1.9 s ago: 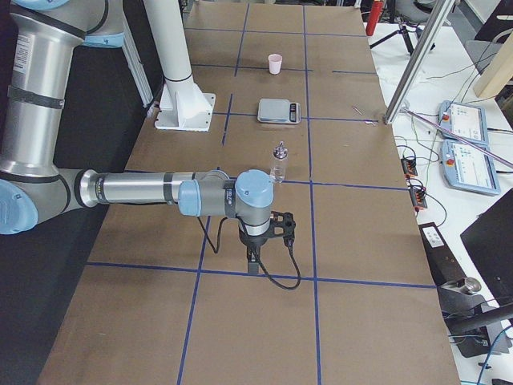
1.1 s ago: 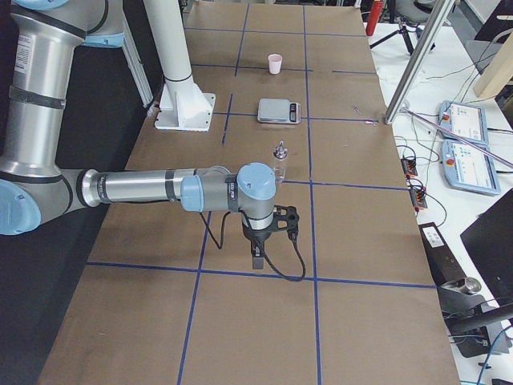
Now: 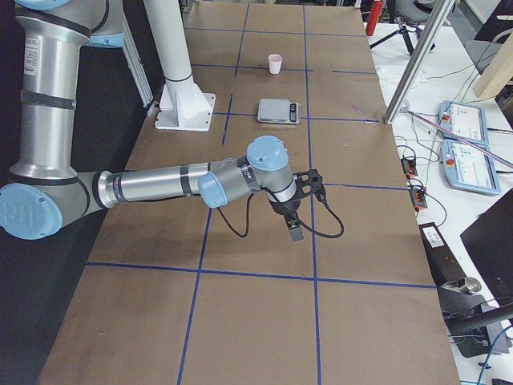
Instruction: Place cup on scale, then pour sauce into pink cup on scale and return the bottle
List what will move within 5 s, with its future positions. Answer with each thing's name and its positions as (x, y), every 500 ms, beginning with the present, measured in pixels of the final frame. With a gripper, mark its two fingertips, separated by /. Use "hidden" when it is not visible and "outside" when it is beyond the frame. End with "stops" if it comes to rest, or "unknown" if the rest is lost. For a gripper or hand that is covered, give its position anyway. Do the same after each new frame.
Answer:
pink cup: (275, 63) (275, 63) (275, 63) (275, 63) (275, 63) (275, 63) (275, 63) (274, 64) (274, 64) (276, 67) (278, 80)
robot's left gripper: outside outside (307, 1)/(298, 6) (298, 24)/(293, 29) (283, 43)/(282, 47) (276, 48)/(276, 52) (275, 49)/(274, 53) (273, 53)/(273, 55) (274, 56)/(274, 56) (277, 57)/(277, 57) (279, 68)/(279, 68)

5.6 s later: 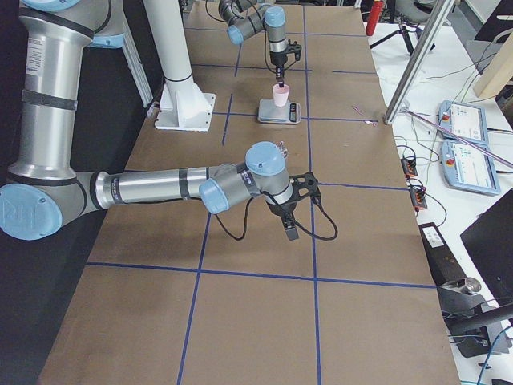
robot's left gripper: (282, 85)/(281, 86) (277, 90)/(277, 90) (277, 89)/(276, 92) (284, 73)/(280, 82) (303, 27)/(294, 37) outside outside outside stops
robot's right gripper: (288, 211)/(295, 236) (288, 211)/(295, 236) (288, 211)/(295, 236) (287, 208)/(294, 233) (283, 178)/(287, 202) (268, 134)/(267, 156) (253, 129)/(250, 148) (251, 144)/(249, 161) (259, 159)/(259, 176) (265, 158)/(266, 174) (272, 155)/(273, 170)

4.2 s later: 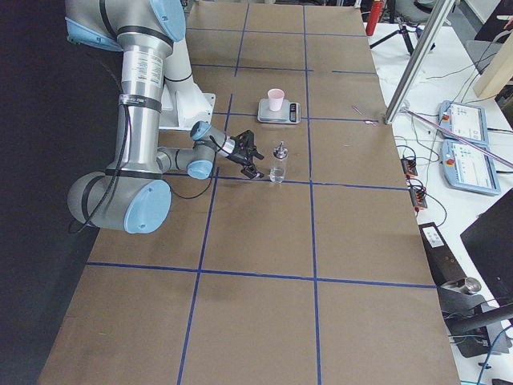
clear glass sauce bottle with metal spout: (279, 164) (279, 164) (279, 164) (279, 164) (279, 164) (280, 162) (282, 159) (287, 154) (293, 147) (298, 139) (294, 119)
robot's right gripper: (262, 160)/(262, 176) (268, 157)/(269, 173) (274, 153)/(275, 168) (278, 155)/(279, 171) (281, 153)/(282, 169) (283, 153)/(284, 167) (286, 151)/(287, 161) (291, 141)/(293, 150) (300, 139)/(305, 146) (302, 132)/(307, 137) (296, 113)/(301, 111)

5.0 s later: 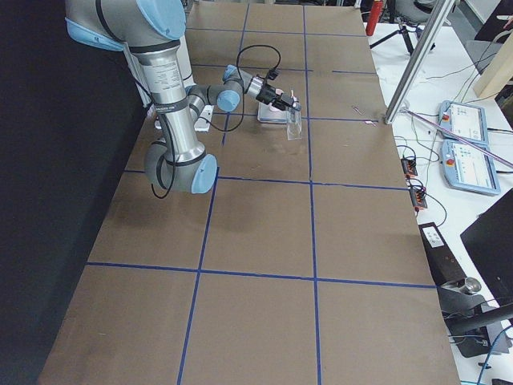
clear glass sauce bottle with metal spout: (294, 119) (295, 111) (294, 104) (293, 97) (292, 91) (292, 88) stops
robot's right gripper: (296, 113)/(301, 111) (294, 109)/(298, 102) (294, 103)/(298, 92) (292, 100)/(295, 87) (292, 95)/(295, 81) (292, 93)/(293, 78) stops

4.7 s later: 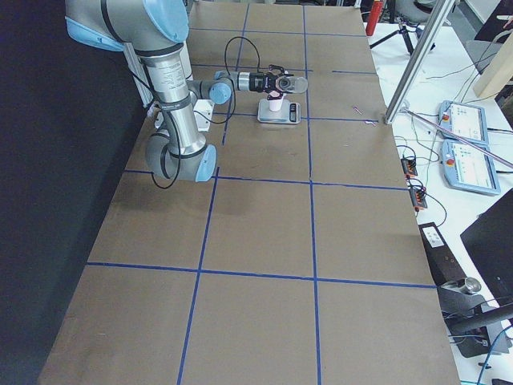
clear glass sauce bottle with metal spout: (292, 84) (290, 86) (287, 87) (285, 88) (282, 99) (278, 110) (278, 129) (277, 145) (276, 150) (275, 155) (275, 157)
robot's right gripper: (293, 92)/(294, 76) (292, 92)/(294, 77) (291, 89)/(294, 77) (285, 82)/(290, 79) (282, 84)/(286, 89) (282, 100)/(284, 109) (283, 127)/(284, 137) (282, 139)/(282, 150) (281, 145)/(281, 156) stops

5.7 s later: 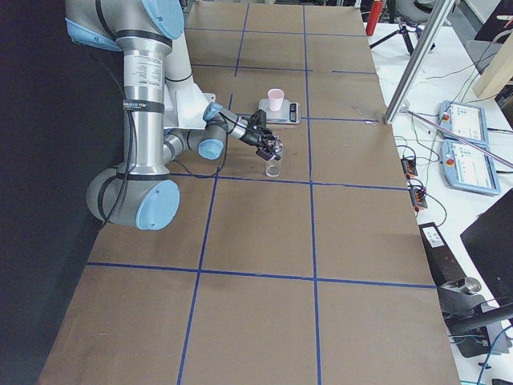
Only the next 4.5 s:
robot's right gripper: (280, 145)/(280, 158) (279, 144)/(280, 159) (278, 150)/(278, 164) (274, 149)/(273, 164) (267, 145)/(268, 160) (257, 144)/(258, 159) (248, 141)/(250, 156) (249, 154)/(253, 170) (264, 187)/(271, 205) (265, 211)/(274, 233)

